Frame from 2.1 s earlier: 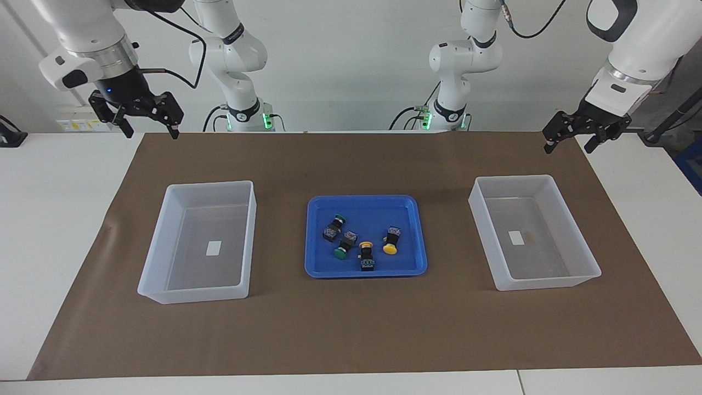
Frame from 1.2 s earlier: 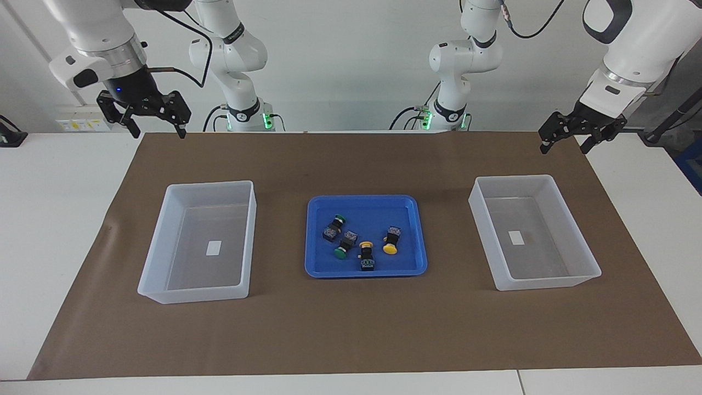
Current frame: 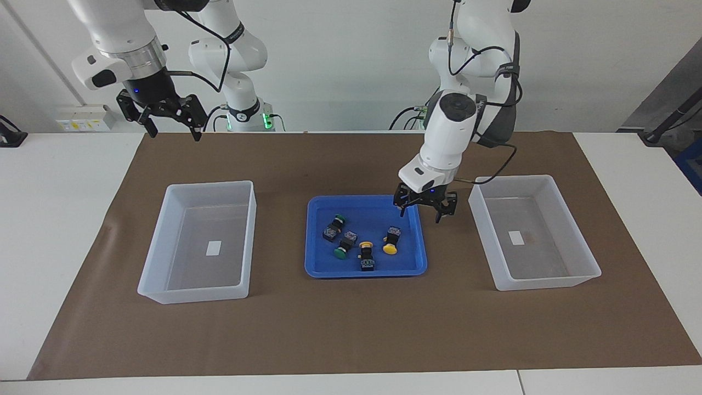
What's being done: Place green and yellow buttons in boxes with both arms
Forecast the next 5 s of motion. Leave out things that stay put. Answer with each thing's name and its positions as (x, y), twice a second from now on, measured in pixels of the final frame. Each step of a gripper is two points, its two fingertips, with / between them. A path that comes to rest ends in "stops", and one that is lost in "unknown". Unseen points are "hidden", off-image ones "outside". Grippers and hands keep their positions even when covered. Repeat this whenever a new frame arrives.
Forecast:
yellow push button: (392, 240) (392, 240) (392, 240) (410, 238) (492, 234) (534, 242) (529, 252) (525, 258) stops
green push button: (346, 245) (346, 245) (346, 245) (346, 245) (346, 245) (344, 244) (344, 245) (347, 247) (340, 246) (302, 243) (217, 244)
robot's left gripper: (387, 220)/(418, 226) (378, 230)/(406, 236) (386, 234)/(399, 236) (430, 224)/(444, 224) (516, 219)/(531, 218) (529, 233)/(543, 233) (517, 248)/(541, 249) (523, 224)/(558, 226) (493, 215)/(529, 219) (471, 218)/(507, 222) (468, 218)/(504, 223)
robot's right gripper: (175, 149)/(214, 154) (239, 205)/(274, 211) (297, 226)/(327, 233) (314, 236)/(343, 240) (321, 245)/(351, 245) (327, 247)/(352, 246) (327, 249)/(352, 249) (328, 249)/(353, 249) (335, 252)/(346, 252) (301, 251)/(312, 251) (209, 252)/(222, 252)

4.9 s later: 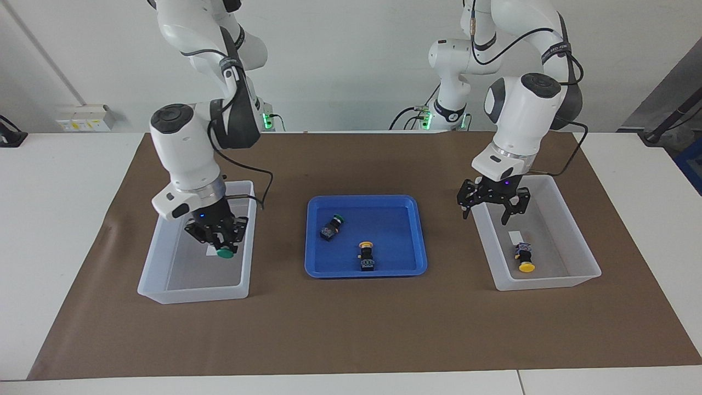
green push button: (224, 245) (190, 243) (194, 251) (193, 262) stops
yellow push button: (366, 256) (366, 256) (366, 256) (366, 256) (366, 256) (366, 256) (368, 256) (445, 242) (520, 232) (540, 234) (539, 252)
robot's left gripper: (467, 218)/(503, 223) (459, 217)/(495, 222) (400, 213)/(433, 218) (363, 240)/(395, 243) (355, 254)/(384, 258) (357, 254)/(382, 257) (363, 256)/(373, 257) (443, 232)/(454, 232) (526, 229)/(536, 228) (540, 236)/(550, 234) (533, 249)/(550, 246)
robot's right gripper: (220, 251)/(233, 251) (187, 250)/(199, 249) (183, 256)/(209, 255) (176, 240)/(210, 243) (219, 226)/(249, 235) (265, 215)/(291, 230) (271, 215)/(296, 230) (308, 217)/(330, 234) (323, 222)/(342, 239) (331, 228)/(340, 236) (328, 226)/(337, 234)

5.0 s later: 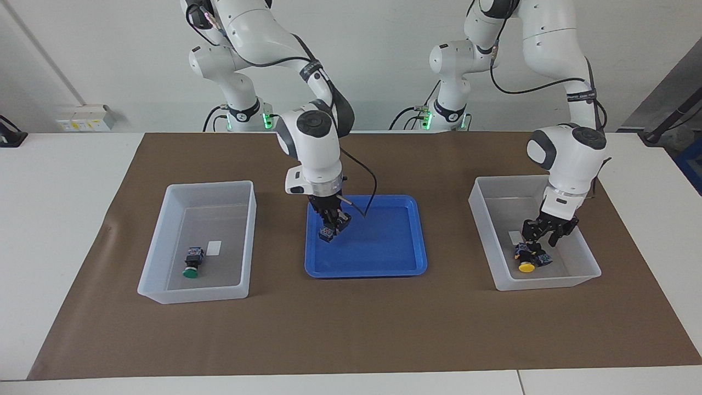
green push button: (330, 228) (245, 228) (208, 228) (210, 232) stops
robot's left gripper: (533, 249)/(550, 246) (525, 228)/(556, 225) (496, 179)/(530, 179) (520, 166)/(559, 166) (522, 156)/(559, 156) (531, 155)/(568, 154) stops
robot's right gripper: (328, 227)/(337, 234) (244, 225)/(257, 230) (199, 227)/(213, 227) (202, 231)/(218, 231) (185, 225)/(219, 226) (150, 181)/(189, 184) (125, 144)/(166, 149) (138, 148)/(179, 151) (146, 149)/(187, 151) (144, 147)/(185, 149) (142, 138)/(184, 139)

